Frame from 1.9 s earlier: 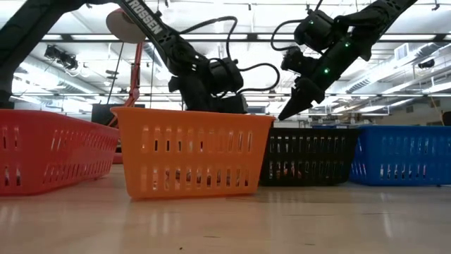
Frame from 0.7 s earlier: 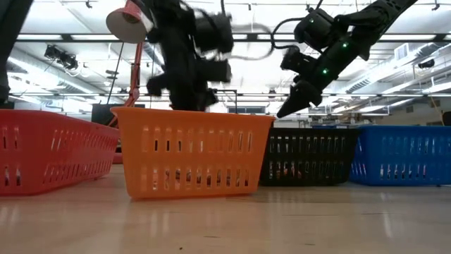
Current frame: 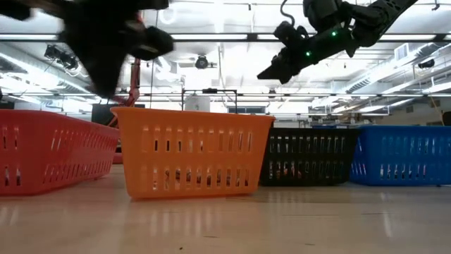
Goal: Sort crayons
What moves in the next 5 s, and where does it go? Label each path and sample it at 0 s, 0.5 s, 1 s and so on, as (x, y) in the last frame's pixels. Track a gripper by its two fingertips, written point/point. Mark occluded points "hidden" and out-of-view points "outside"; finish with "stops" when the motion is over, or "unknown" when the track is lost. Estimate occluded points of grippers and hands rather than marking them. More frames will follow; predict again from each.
red crayon: (108, 95) (61, 104) hidden hidden hidden hidden hidden hidden hidden hidden hidden
robot's left gripper: (112, 96)/(109, 96) (65, 103)/(58, 103) (103, 104)/(80, 108) (176, 109)/(165, 112) (222, 108)/(214, 112) (241, 133)/(234, 137) (251, 149)/(246, 152) (245, 169)/(242, 172) (236, 156)/(236, 156) (220, 112)/(220, 112) (177, 91)/(177, 91)
robot's right gripper: (259, 76)/(261, 75) (256, 68)/(258, 67) (257, 74)/(259, 72) (261, 89)/(262, 88) (272, 102)/(273, 99) (284, 106)/(284, 103) (288, 105)/(288, 103) (287, 103)/(288, 102) (289, 105)/(289, 103) (278, 93)/(279, 92) (261, 69)/(262, 68)

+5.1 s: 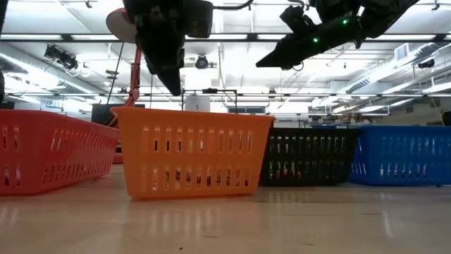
robot's left gripper: (177, 93)/(177, 93) (203, 97)/(203, 97) (220, 113)/(220, 113) (212, 120)/(212, 120) (198, 124)/(198, 124) (197, 124)/(197, 124) (208, 134)/(207, 136) (217, 153)/(218, 156) (229, 143)/(231, 145) (233, 138)/(236, 139) (235, 138)/(236, 138)
robot's right gripper: (257, 65)/(258, 64) (260, 99)/(261, 99) (270, 155)/(272, 154) (273, 163)/(275, 162) (278, 166)/(280, 166) (278, 166)/(278, 166) (275, 164)/(275, 164) (260, 152)/(260, 153) (249, 142)/(248, 143) (246, 140)/(246, 140) (245, 136)/(245, 137)

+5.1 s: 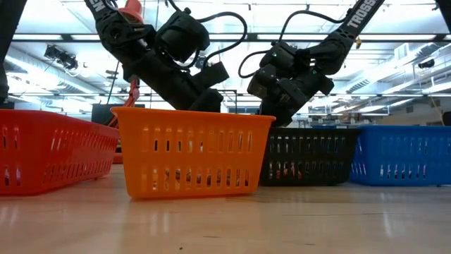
red crayon: hidden hidden (183, 105) (138, 90) hidden hidden hidden hidden hidden hidden hidden
robot's left gripper: (235, 138)/(236, 138) (223, 143)/(223, 144) (166, 99)/(166, 97) (99, 71)/(100, 67) (13, 68)/(17, 64) (4, 118)/(13, 115) (44, 93)/(58, 88) (142, 105)/(146, 107) (196, 117)/(199, 118) (198, 148)/(195, 146) (205, 152)/(198, 150)
robot's right gripper: (245, 136)/(245, 137) (242, 126)/(240, 130) (239, 78)/(239, 81) (248, 62)/(249, 64) (248, 50)/(249, 52) (248, 51)/(249, 53) (247, 64)/(248, 65) (253, 114)/(252, 115) (267, 95)/(266, 96) (278, 91)/(276, 92) (278, 93)/(276, 94)

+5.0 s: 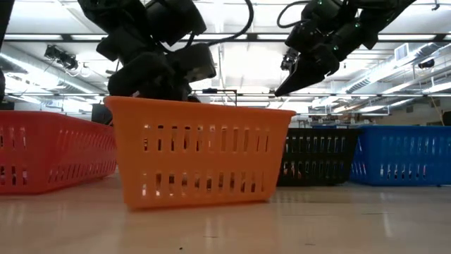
red crayon: hidden hidden hidden hidden hidden (156, 75) (103, 79) (37, 84) hidden hidden hidden
red plastic basket: (56, 152) (56, 152) (43, 152) stops
robot's left gripper: (205, 152)/(198, 150) (209, 151)/(201, 152) (212, 172)/(201, 176) (205, 176)/(203, 176) (198, 148)/(197, 149) (159, 88)/(158, 87) (36, 63)/(33, 61) (22, 76)/(17, 75) (3, 126)/outside (74, 100)/(54, 101) (167, 114)/(163, 118)
robot's right gripper: (278, 93)/(276, 94) (278, 92)/(276, 93) (277, 90)/(275, 91) (277, 90)/(275, 91) (277, 90)/(275, 92) (272, 86)/(271, 87) (261, 68)/(261, 68) (259, 62)/(259, 62) (260, 63)/(259, 64) (260, 63)/(259, 64) (264, 72)/(263, 73)

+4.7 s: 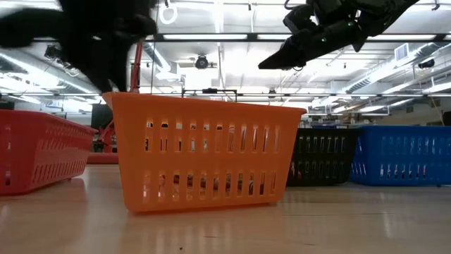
brown crayon: hidden hidden hidden hidden hidden hidden hidden hidden (283, 94) (294, 104) hidden
robot's left gripper: (125, 94)/(114, 98) (188, 127)/(187, 130) (221, 149)/(222, 151) (223, 167)/(226, 170) (219, 172)/(220, 174) (215, 174)/(215, 174) (217, 143)/(217, 143) (247, 110)/(248, 110) (264, 95)/(264, 95) (271, 106)/(269, 107) (271, 106)/(265, 111)
robot's right gripper: (260, 65)/(260, 66) (267, 76)/(266, 78) (272, 83)/(270, 85) (273, 84)/(271, 86) (273, 84)/(272, 86) (274, 85)/(272, 87) (278, 91)/(277, 92) (293, 77)/(292, 78) stops

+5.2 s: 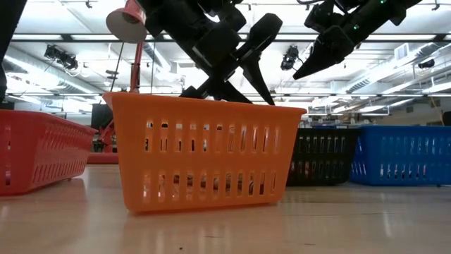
dark blue crayon: hidden hidden hidden hidden hidden hidden (285, 110) (289, 100) (292, 91) (292, 86) (292, 85)
robot's left gripper: (273, 104)/(264, 113) (266, 109)/(261, 116) (246, 143)/(244, 145) (259, 167)/(260, 170) (256, 170)/(256, 170) (253, 139)/(253, 139) (262, 112)/(262, 111) (274, 99)/(274, 98) (275, 95)/(276, 95) (278, 90)/(279, 89) (279, 89)/(279, 89)
robot's right gripper: (295, 76)/(295, 77) (297, 79)/(296, 80) (293, 82)/(293, 82) (293, 83)/(293, 83) (293, 83)/(292, 83) (293, 83)/(293, 83) (297, 88)/(296, 88) (287, 78)/(285, 80) (291, 82)/(288, 84) (295, 87)/(292, 89) (295, 90)/(295, 90)

